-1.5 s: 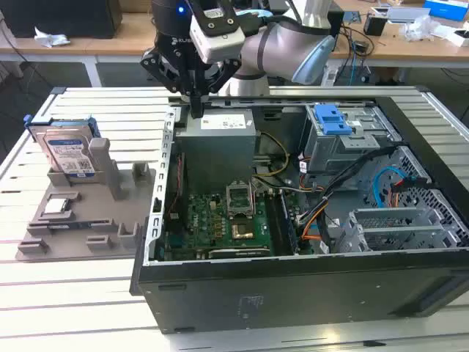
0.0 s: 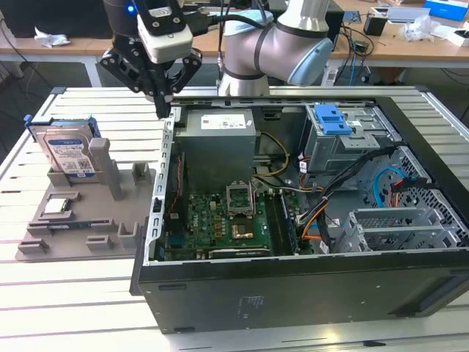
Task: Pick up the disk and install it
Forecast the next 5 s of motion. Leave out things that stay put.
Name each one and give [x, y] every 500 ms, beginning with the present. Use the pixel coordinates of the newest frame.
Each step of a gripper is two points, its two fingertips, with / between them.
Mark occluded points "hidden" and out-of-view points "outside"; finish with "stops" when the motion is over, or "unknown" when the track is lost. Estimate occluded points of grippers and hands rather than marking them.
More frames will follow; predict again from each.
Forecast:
black two-finger gripper: [160, 118]/[166, 117] [146, 118]/[152, 117] [131, 119]/[137, 117] [118, 119]/[124, 117] [107, 119]/[113, 117] [98, 119]/[104, 117] [89, 119]/[94, 117] [76, 118]/[82, 117] [58, 117]/[64, 116] [42, 116]/[48, 115] [29, 116]/[35, 114]

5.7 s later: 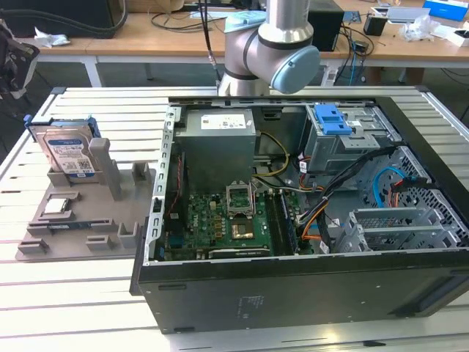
black two-finger gripper: [17, 115]/[23, 114] [7, 114]/[13, 112] [1, 112]/[7, 111] stops

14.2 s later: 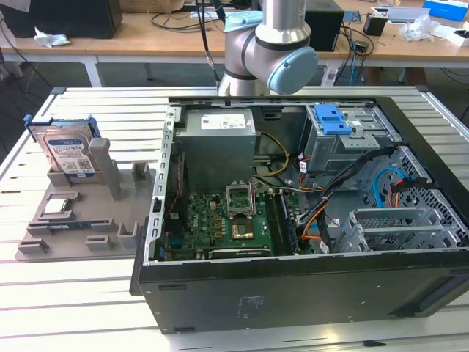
black two-finger gripper: outside outside outside outside [12, 117]/[24, 100] [17, 118]/[29, 102] [26, 122]/[36, 106] [34, 125]/[44, 109] [42, 128]/[51, 112] [47, 132]/[55, 117] [48, 138]/[57, 122]

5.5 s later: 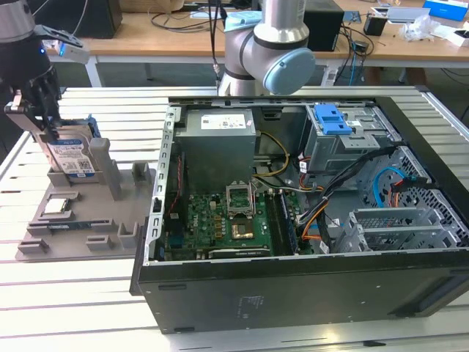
black two-finger gripper: [50, 142]/[58, 125] [51, 145]/[59, 129] [53, 147]/[61, 131] [56, 148]/[63, 132] [54, 148]/[61, 132] [51, 148]/[59, 133] [52, 147]/[58, 135] stops

